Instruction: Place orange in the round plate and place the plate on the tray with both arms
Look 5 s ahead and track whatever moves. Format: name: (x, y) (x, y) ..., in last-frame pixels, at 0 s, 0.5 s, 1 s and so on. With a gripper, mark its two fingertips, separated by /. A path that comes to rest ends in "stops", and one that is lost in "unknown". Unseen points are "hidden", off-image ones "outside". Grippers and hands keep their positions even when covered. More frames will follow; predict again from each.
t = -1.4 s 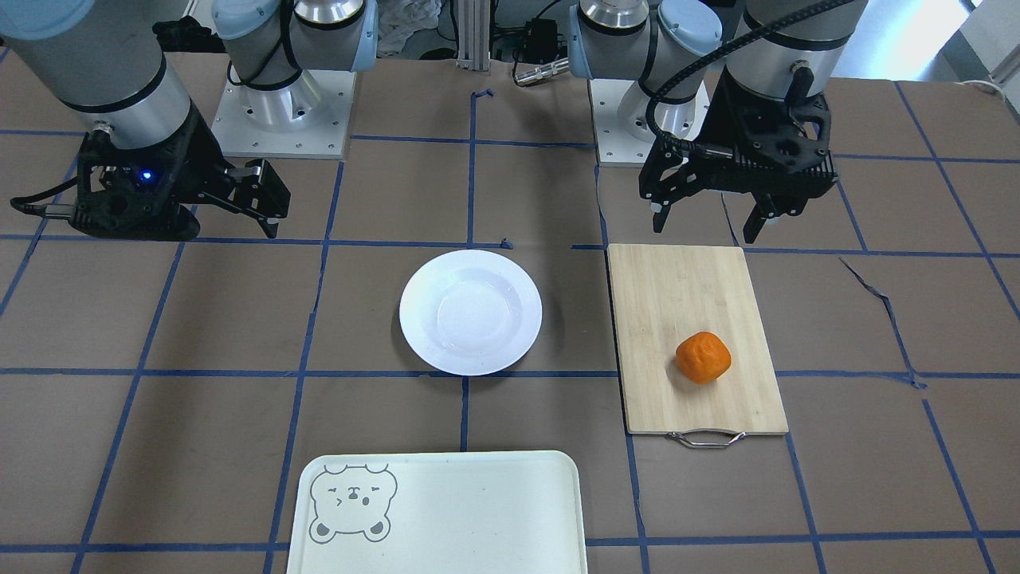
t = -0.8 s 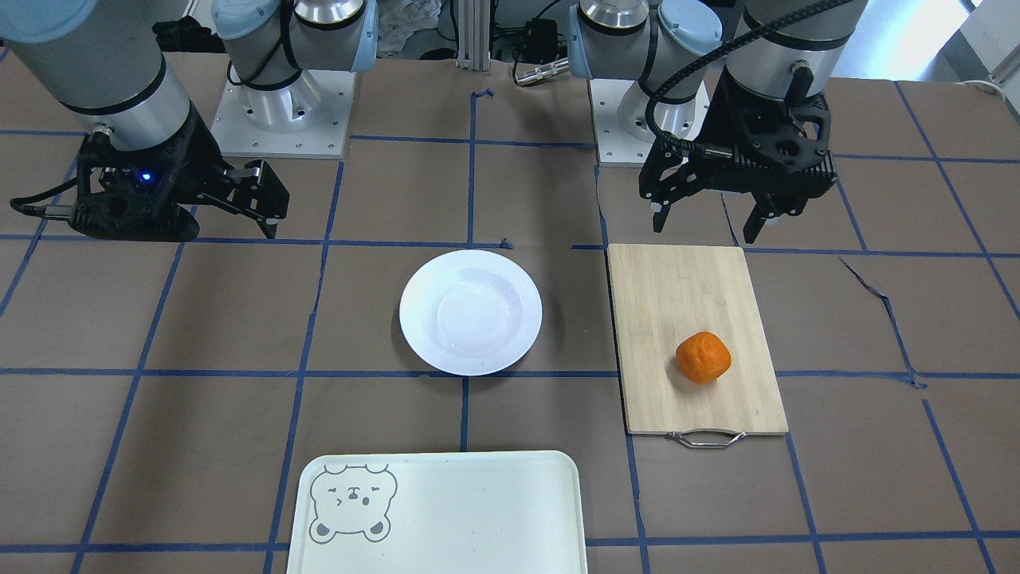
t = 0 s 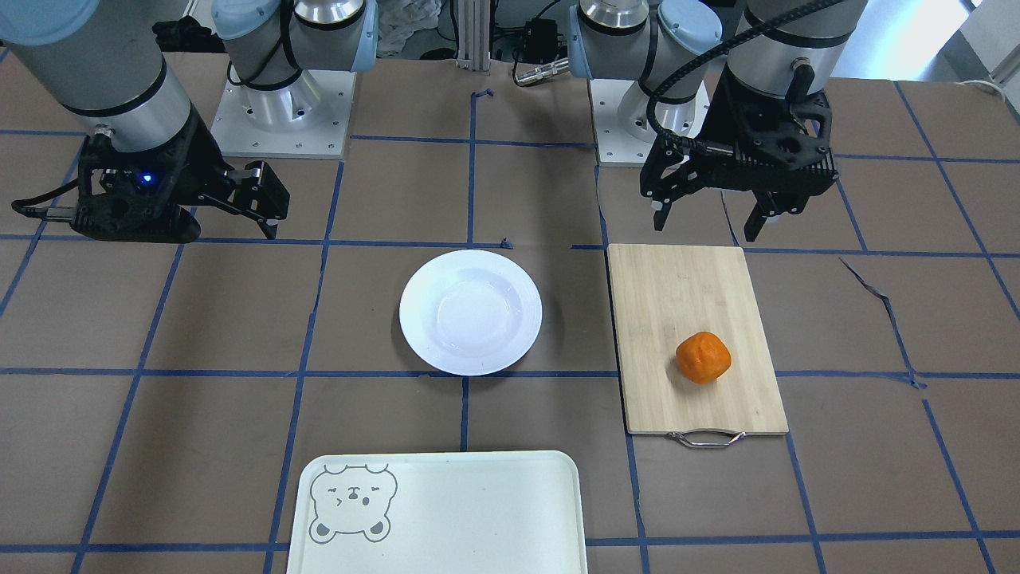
orange: (703, 357) (703, 357) (703, 357) (703, 357) (703, 357) (702, 358) (689, 359) (602, 348) (513, 317) (477, 305) (477, 305)
robot's left gripper: (748, 233)/(665, 225) (744, 245)/(663, 239) (727, 311)/(659, 308) (724, 324)/(665, 329) (730, 333)/(672, 339) (730, 350)/(673, 354) (725, 359)/(679, 361) (634, 338)/(588, 341) (515, 297)/(472, 303) (506, 294)/(454, 301) (542, 285)/(479, 295)
robot's right gripper: (271, 234)/(189, 231) (271, 234)/(189, 232) (272, 234)/(190, 232) (272, 235)/(190, 233) (273, 235)/(190, 233) (273, 234)/(191, 232) (272, 234)/(190, 233) (270, 237)/(188, 235) (256, 243)/(174, 239) (215, 250)/(135, 241) (224, 264)/(149, 256)

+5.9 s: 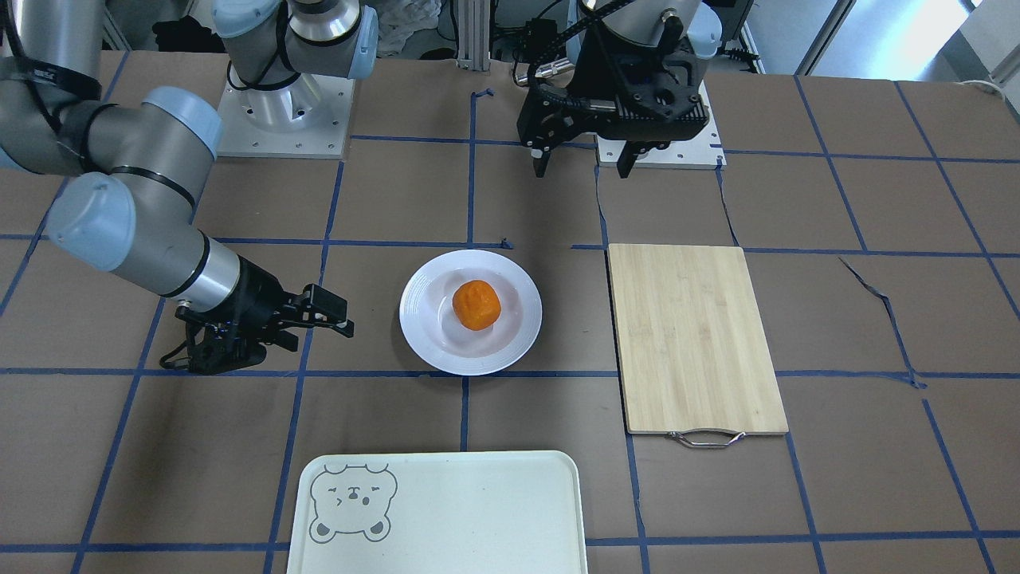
orange: (477, 305) (477, 305) (477, 305) (481, 303) (486, 302) (490, 318) (491, 389) (492, 460) (491, 510) (488, 553) (485, 563)
white round plate: (470, 312) (470, 312) (470, 313) (472, 314) (474, 315) (475, 330) (473, 391) (472, 452) (471, 493) (469, 528) (465, 537)
robot's left gripper: (622, 170)/(545, 172) (740, 187)/(658, 189) (758, 193)/(676, 195) stops
robot's right gripper: (349, 332)/(298, 345) (400, 337)/(358, 353) (432, 327)/(394, 343) (441, 324)/(406, 338) (444, 323)/(418, 333) (434, 328)/(430, 329) (428, 353)/(424, 355) (421, 440)/(416, 441) (422, 544)/(418, 544) (418, 556)/(414, 556) (407, 558)/(401, 558)

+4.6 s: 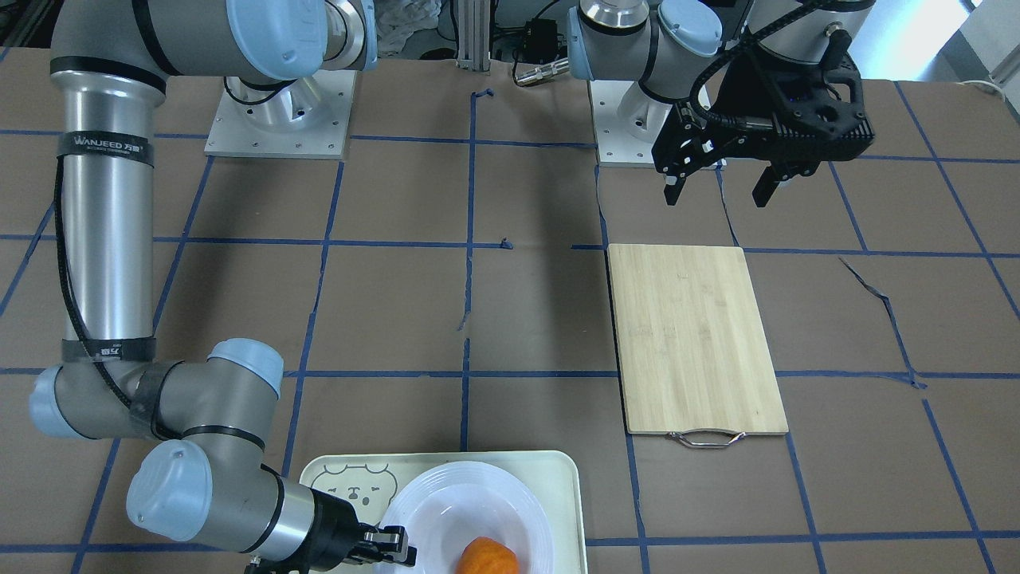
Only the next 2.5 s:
robot's right gripper: (415, 556)/(411, 556) (404, 560)/(392, 560) (365, 549)/(312, 542) (297, 419)/(226, 406) (257, 320)/(177, 305) (264, 271)/(182, 257)

